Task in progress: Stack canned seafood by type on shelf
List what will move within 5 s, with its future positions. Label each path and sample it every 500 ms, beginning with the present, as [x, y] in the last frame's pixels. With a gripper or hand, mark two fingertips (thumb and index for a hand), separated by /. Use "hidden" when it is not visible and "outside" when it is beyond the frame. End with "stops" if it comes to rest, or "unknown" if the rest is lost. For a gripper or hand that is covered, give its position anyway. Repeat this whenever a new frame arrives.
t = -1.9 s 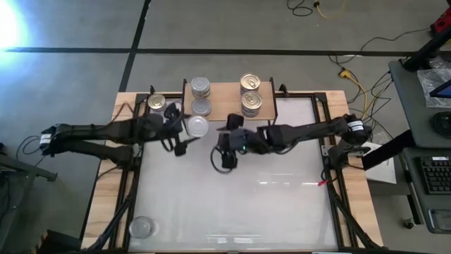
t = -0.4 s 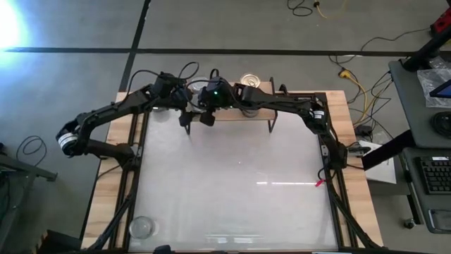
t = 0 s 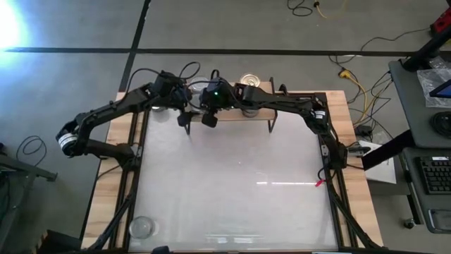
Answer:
robot's left gripper: [194, 96]/[198, 112] [196, 97]/[200, 112] [199, 97]/[203, 113] [199, 97]/[202, 114] [197, 97]/[200, 114] [197, 98]/[201, 114] [198, 98]/[201, 114] [193, 101]/[196, 117] [189, 99]/[193, 115] [193, 84]/[201, 100] [194, 87]/[202, 101]
robot's right gripper: [203, 106]/[203, 106] [197, 100]/[197, 100] [201, 104]/[201, 104] [202, 105]/[202, 105] [203, 105]/[203, 105] [201, 103]/[201, 103] [203, 105]/[203, 105] [208, 105]/[208, 105] [204, 102]/[204, 102] [208, 95]/[208, 95] [222, 94]/[222, 94]

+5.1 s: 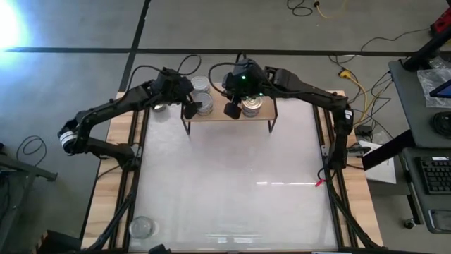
robot's left gripper: [193, 88]/[201, 102] [188, 87]/[196, 101] [194, 88]/[202, 103] [191, 85]/[199, 100] [192, 120]/[196, 137] [176, 160]/[182, 177] [159, 118]/[175, 127] [139, 99]/[156, 95] [153, 106]/[163, 95] [157, 101]/[161, 93] [158, 99]/[159, 98]
robot's right gripper: [222, 95]/[222, 95] [225, 100]/[225, 100] [230, 103]/[230, 103] [237, 105]/[237, 105] [232, 119]/[232, 119] [237, 144]/[237, 144] [249, 187]/[249, 187] [258, 206]/[258, 206] [260, 213]/[260, 213] [259, 210]/[259, 210] [257, 204]/[257, 204]

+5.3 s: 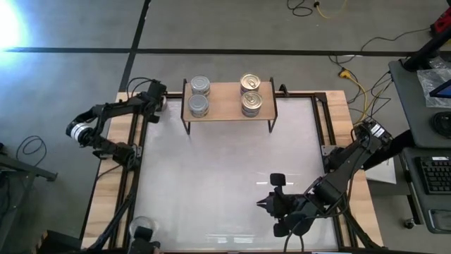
gold pull-tab can: [159, 104] [166, 118] [173, 138] [181, 153] [190, 168] [190, 168] [190, 169] [195, 169] [202, 169] [208, 170] [209, 170]
robot's left gripper: [160, 104]/[160, 103] [166, 120]/[166, 119] [173, 139]/[173, 138] [187, 167]/[187, 167] [210, 194]/[210, 194] [178, 176]/[178, 176] [173, 166]/[173, 166] [206, 181]/[206, 181] [195, 180]/[196, 184] [196, 181]/[201, 191] [194, 177]/[203, 190]
robot's right gripper: [258, 203]/[258, 203] [263, 216]/[263, 216] [272, 246]/[272, 246] [266, 240]/[266, 240] [254, 217]/[254, 217] [252, 211]/[252, 211] [252, 211]/[252, 211] [253, 209]/[253, 209] [252, 196]/[252, 196] [245, 189]/[245, 184] [235, 176]/[237, 162]

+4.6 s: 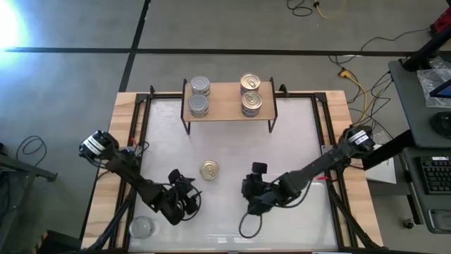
gold pull-tab can: [209, 170] [209, 170] [209, 170] [209, 174] [213, 177] [212, 181] [212, 181] [216, 156] [232, 127] [250, 107] [253, 97]
robot's left gripper: [196, 180]/[202, 191] [195, 176]/[204, 190] [197, 166]/[207, 181] [207, 168]/[214, 184] [211, 170]/[217, 186] [216, 174]/[221, 190] [215, 173]/[220, 190] [221, 151]/[223, 170] [239, 120]/[239, 140] [258, 102]/[256, 119] [258, 90]/[257, 107]
robot's right gripper: [243, 188]/[244, 181] [232, 171]/[235, 157] [221, 163]/[226, 149] [218, 177]/[222, 163] [222, 169]/[226, 155] [219, 173]/[223, 160] [228, 171]/[231, 157] [236, 169]/[239, 156] [251, 160]/[254, 149] [263, 139]/[267, 130] [262, 111]/[267, 102]

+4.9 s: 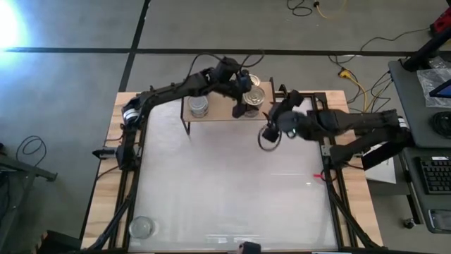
operator's hand: outside [237, 251]/[238, 241] outside outside outside outside [232, 251]/[245, 243] [233, 248]/[247, 236] [230, 250]/[238, 241] [230, 251]/[239, 243] [225, 252]/[235, 244]
robot's right gripper: [264, 113]/[270, 104] [257, 98]/[263, 87] [254, 92]/[260, 81] [248, 97]/[254, 86] [249, 96]/[255, 85] [249, 96]/[255, 85] [249, 96]/[255, 85] [251, 93]/[257, 82] [252, 94]/[259, 84] [253, 97]/[259, 86] [254, 98]/[259, 88]

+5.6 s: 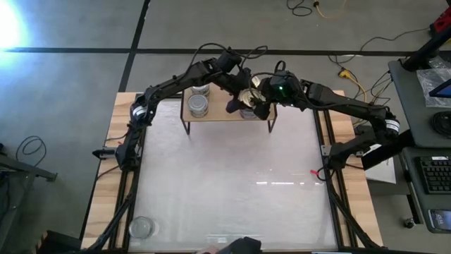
robot's left gripper: [256, 91]/[251, 108] [257, 93]/[252, 110] [258, 95]/[256, 111] [259, 95]/[256, 111] [261, 92]/[259, 108] [250, 87]/[251, 105] [237, 85]/[239, 104] [232, 89]/[236, 108] [233, 93]/[238, 111] [235, 93]/[240, 110] [227, 83]/[235, 100]
robot's right gripper: [254, 99]/[259, 89] [255, 102]/[260, 91] [257, 103]/[262, 93] [257, 104]/[262, 94] [258, 103]/[263, 93] [258, 103]/[263, 93] [255, 102]/[261, 92] [251, 97]/[256, 87] [269, 102]/[274, 91] [264, 110]/[268, 99] [261, 110]/[266, 99]

